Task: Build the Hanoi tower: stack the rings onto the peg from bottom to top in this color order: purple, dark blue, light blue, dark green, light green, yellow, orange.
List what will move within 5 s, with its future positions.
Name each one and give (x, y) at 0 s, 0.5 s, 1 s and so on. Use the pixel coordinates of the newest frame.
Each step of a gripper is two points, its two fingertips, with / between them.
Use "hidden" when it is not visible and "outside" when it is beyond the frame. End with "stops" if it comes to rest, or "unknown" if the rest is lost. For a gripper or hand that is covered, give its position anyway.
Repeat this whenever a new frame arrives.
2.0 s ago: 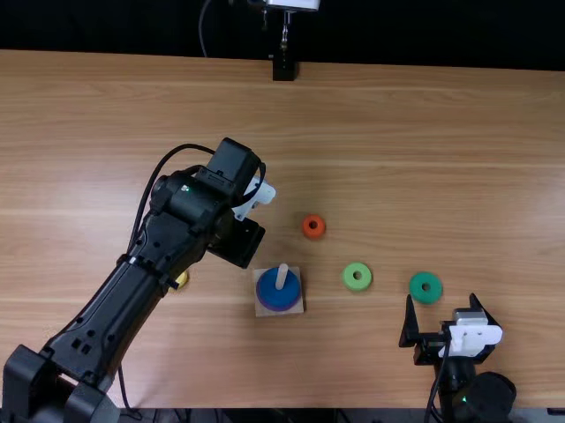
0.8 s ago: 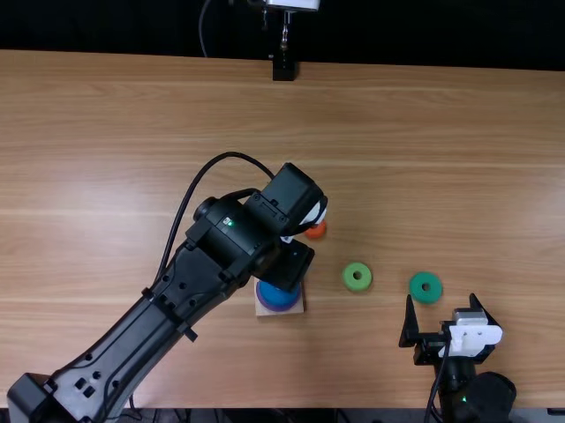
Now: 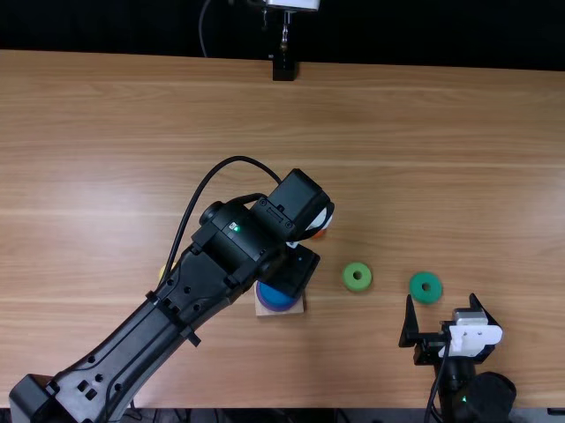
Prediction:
robot's left gripper: (263, 255)/(301, 274) (264, 253)/(302, 273) (261, 258)/(299, 278) (264, 261)/(302, 281) (265, 261)/(302, 281) (265, 263)/(302, 283) (256, 258)/(304, 282) (227, 177)/(287, 193) (122, 165)/(185, 166) (82, 240)/(142, 233) (93, 279)/(149, 276)

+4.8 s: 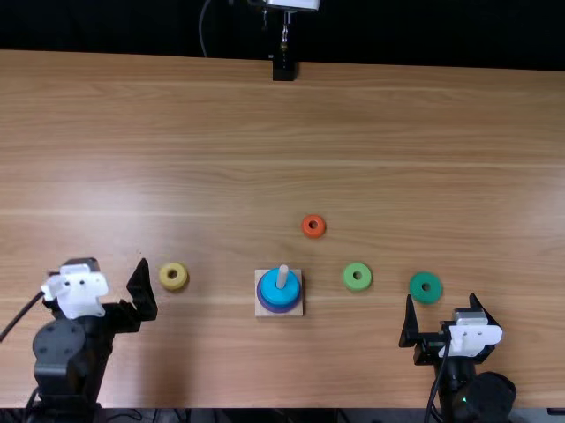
robot's left gripper: (87, 265)/(145, 260) (100, 288)/(154, 287) (98, 286)/(152, 287) (95, 287)/(154, 295) (96, 293)/(155, 302) stops
robot's right gripper: (410, 296)/(469, 294) (410, 296)/(469, 294) (410, 296)/(469, 294) (410, 296)/(469, 294) (410, 296)/(469, 294) (410, 296)/(469, 294) (410, 296)/(469, 294) (411, 294)/(471, 292) (441, 264)/(509, 265) (427, 244)/(488, 242) (409, 262)/(463, 262)

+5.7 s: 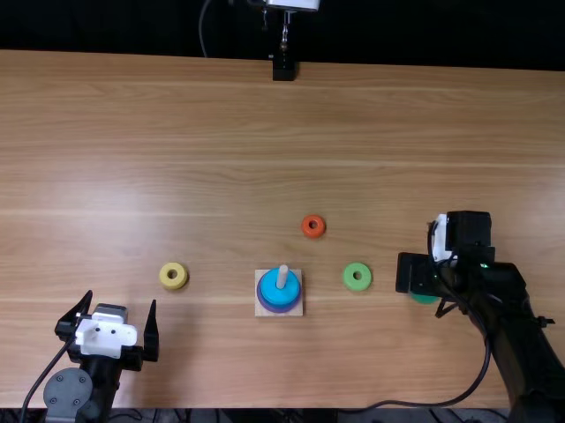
robot's right gripper: (400, 269)/(451, 273) (397, 275)/(447, 280) (396, 279)/(445, 284) (408, 279)/(439, 282) (413, 272)/(446, 275) (375, 242)/(410, 237) (317, 253)/(351, 236) (288, 264)/(320, 242) (270, 269)/(302, 246) (266, 270)/(297, 248) (260, 273)/(291, 251)

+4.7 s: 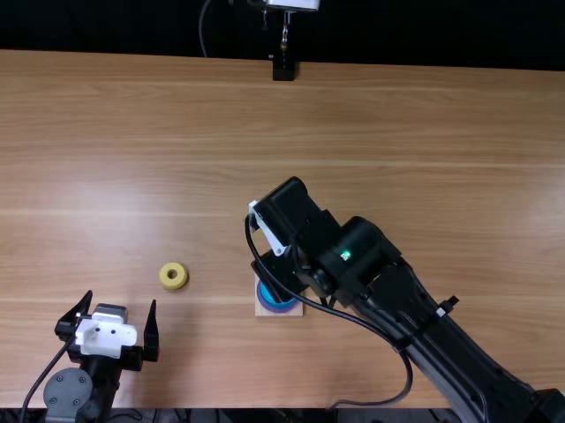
robot's right gripper: (261, 274)/(292, 251) (259, 273)/(291, 251) (259, 274)/(290, 253) (254, 275)/(296, 247) (232, 240)/(282, 210) (303, 218)/(357, 203) (329, 253)/(379, 245) (335, 269)/(386, 266) (334, 265)/(384, 262) (337, 269)/(387, 266) (337, 271)/(387, 268)

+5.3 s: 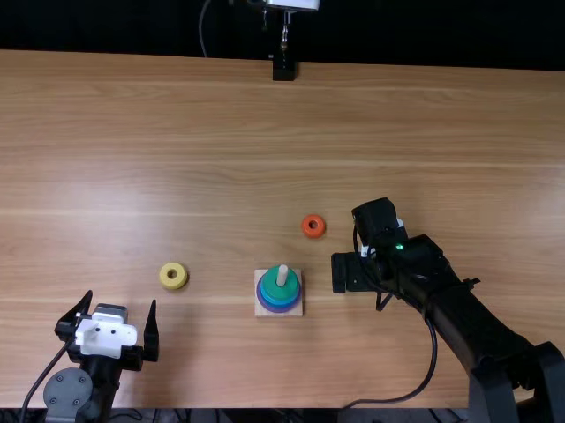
robot's right gripper: (337, 274)/(388, 271) (337, 276)/(387, 273) (338, 278)/(388, 275) (350, 277)/(377, 275) (323, 271)/(352, 265) (298, 265)/(330, 253) (289, 255)/(322, 241) (271, 270)/(303, 253) (268, 276)/(300, 258) stops

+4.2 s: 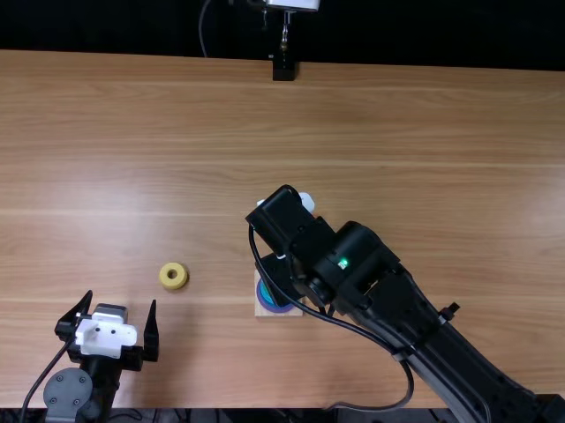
robot's right gripper: (268, 275)/(300, 258) (266, 276)/(297, 259) (266, 277)/(297, 260) (264, 279)/(301, 259) (241, 261)/(290, 236) (304, 184)/(362, 175) (397, 178)/(464, 168) (428, 267)/(494, 264) (416, 292)/(477, 291) (415, 291)/(476, 290) (413, 296)/(473, 295)

